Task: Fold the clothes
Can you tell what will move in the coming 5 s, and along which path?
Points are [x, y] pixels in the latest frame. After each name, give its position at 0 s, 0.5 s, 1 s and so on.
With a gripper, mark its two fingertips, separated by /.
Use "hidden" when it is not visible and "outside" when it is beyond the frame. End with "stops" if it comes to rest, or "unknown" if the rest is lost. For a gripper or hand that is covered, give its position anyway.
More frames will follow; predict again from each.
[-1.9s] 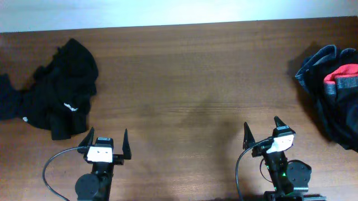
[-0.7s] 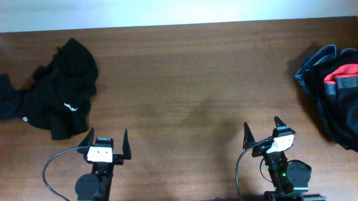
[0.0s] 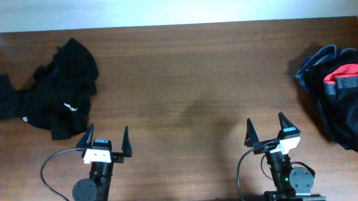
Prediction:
black T-shirt with white logo: [63, 92] [63, 92] [63, 92] [63, 92] [63, 92] [63, 92] [76, 86] [96, 76] [120, 59] [130, 52] [131, 52]
robot's left gripper: [92, 125]/[124, 127] [87, 111]/[121, 114] [104, 98]/[134, 104] [73, 100]/[100, 91] [72, 95]/[98, 91] [74, 99]/[91, 97] [79, 95]/[80, 95] [56, 43]/[58, 43] [100, 30]/[102, 30] [120, 24]/[122, 24] [116, 24]/[118, 23]
robot's right gripper: [250, 119]/[280, 114] [239, 99]/[264, 92] [219, 75]/[230, 71] [199, 95]/[219, 89] [197, 98]/[219, 90] [198, 100]/[220, 92] [198, 98]/[220, 90] [209, 82]/[231, 80] [221, 79]/[238, 80] [217, 82]/[229, 78] [186, 83]/[197, 74]

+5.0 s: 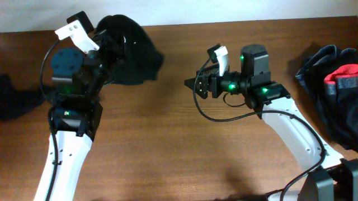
black T-shirt with white logo: [131, 52] [143, 58] [148, 63] [153, 76] [158, 98] [170, 96] [191, 87] [206, 83] [208, 85] [207, 89] [207, 90]
robot's left gripper: [116, 24]/[118, 23] [129, 28]/[131, 28] [132, 27]/[133, 27] [134, 35]/[139, 36] [116, 59]/[132, 57] [123, 81]/[138, 78] [132, 81]/[145, 82] [162, 95]/[173, 103] [157, 91]/[166, 96] [148, 71]/[167, 75] [153, 68]/[172, 79]
robot's right gripper: [186, 83]/[197, 74] [186, 79]/[200, 69] [181, 90]/[193, 76] [182, 83]/[182, 83] [201, 73]/[201, 73] [213, 47]/[213, 47] [236, 15]/[236, 15] [257, 11]/[257, 11] [264, 19]/[264, 19] [260, 29]/[260, 29] [259, 33]/[259, 33]

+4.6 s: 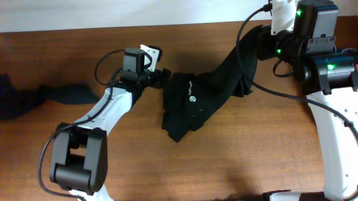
black T-shirt with white logo: [207, 89] [207, 90] [207, 91] [206, 89] [205, 85] [204, 82] [196, 75] [189, 69] [186, 67] stops
robot's left gripper: [149, 67]/[169, 73] [154, 69]/[172, 81] [161, 69]/[175, 80] [165, 73]/[176, 82] [172, 77]/[172, 77] [163, 52]/[163, 52] [121, 25]/[121, 25] [88, 24]/[88, 24] [65, 27]/[65, 27] outside [101, 32]/[101, 32]
robot's right gripper: [259, 30]/[260, 30] [259, 35]/[259, 35] [258, 36]/[258, 36] [256, 37]/[256, 37] [256, 37]/[256, 37] [256, 37]/[256, 37] [268, 27]/[268, 27] [291, 27]/[292, 27] [296, 32]/[296, 32] outside [262, 25]/[262, 25]

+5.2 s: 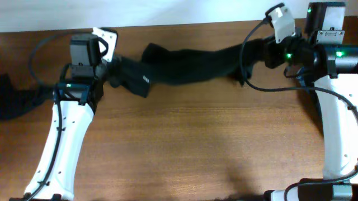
black T-shirt with white logo: [186, 65] [185, 87] [187, 92] stops
robot's left gripper: [106, 55]/[106, 55] [114, 89]/[123, 91] [114, 88]/[131, 92] [120, 95]/[137, 99] [126, 109]/[140, 112] [121, 103]/[137, 106] [121, 103]/[137, 106] [122, 102]/[136, 105] [123, 103]/[137, 106] [131, 112]/[131, 112] [124, 100]/[124, 100]
robot's right gripper: [259, 43]/[259, 43] [254, 70]/[260, 67] [250, 76]/[263, 71] [241, 92]/[253, 88] [239, 96]/[249, 95] [240, 97]/[250, 96] [239, 99]/[249, 98] [239, 99]/[249, 98] [238, 102]/[248, 101] [239, 104]/[247, 104] [239, 107]/[247, 107]

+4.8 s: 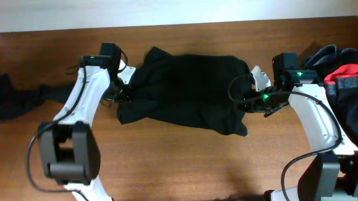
black T-shirt with white logo: [186, 91] [184, 96] [182, 98] [182, 98] [182, 98] [182, 98] [182, 98] [182, 98] stops
robot's left gripper: [128, 102]/[128, 102] [125, 107]/[126, 107] [131, 106]/[131, 106] [127, 108]/[130, 109] [128, 110]/[140, 114] [129, 121]/[140, 126] [137, 124]/[141, 126] [140, 137]/[140, 137] [159, 143]/[159, 143] [162, 154]/[162, 154] [162, 151]/[162, 151]
robot's right gripper: [239, 107]/[246, 107] [239, 109]/[249, 109] [239, 109]/[250, 109] [239, 107]/[250, 108] [239, 106]/[250, 106] [239, 105]/[250, 105] [238, 105]/[250, 105] [238, 102]/[250, 102] [238, 102]/[250, 102] [237, 115]/[249, 116] [235, 118]/[246, 120]

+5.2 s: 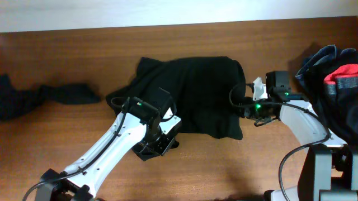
black T-shirt with white logo: [180, 100] [180, 100] [180, 100] [181, 101] [183, 103] [187, 104] [190, 106] [190, 108] [190, 109] stops
robot's left gripper: [162, 150]/[162, 150] [162, 150]/[162, 150] [162, 150]/[162, 150] [162, 149]/[162, 149] [161, 145]/[161, 145] [151, 148]/[151, 148] [148, 156]/[148, 156] [141, 155]/[154, 161] [153, 119]/[167, 124] [128, 71]/[147, 73] [129, 55]/[145, 55]
robot's right gripper: [236, 111]/[246, 113] [237, 107]/[246, 110] [234, 110]/[243, 112] [239, 113]/[240, 113] [274, 96]/[274, 96] [285, 110]/[285, 110] [281, 127]/[281, 127] [269, 124]/[278, 127] [265, 90]/[279, 95] [252, 64]/[270, 64] [248, 59]/[265, 57]

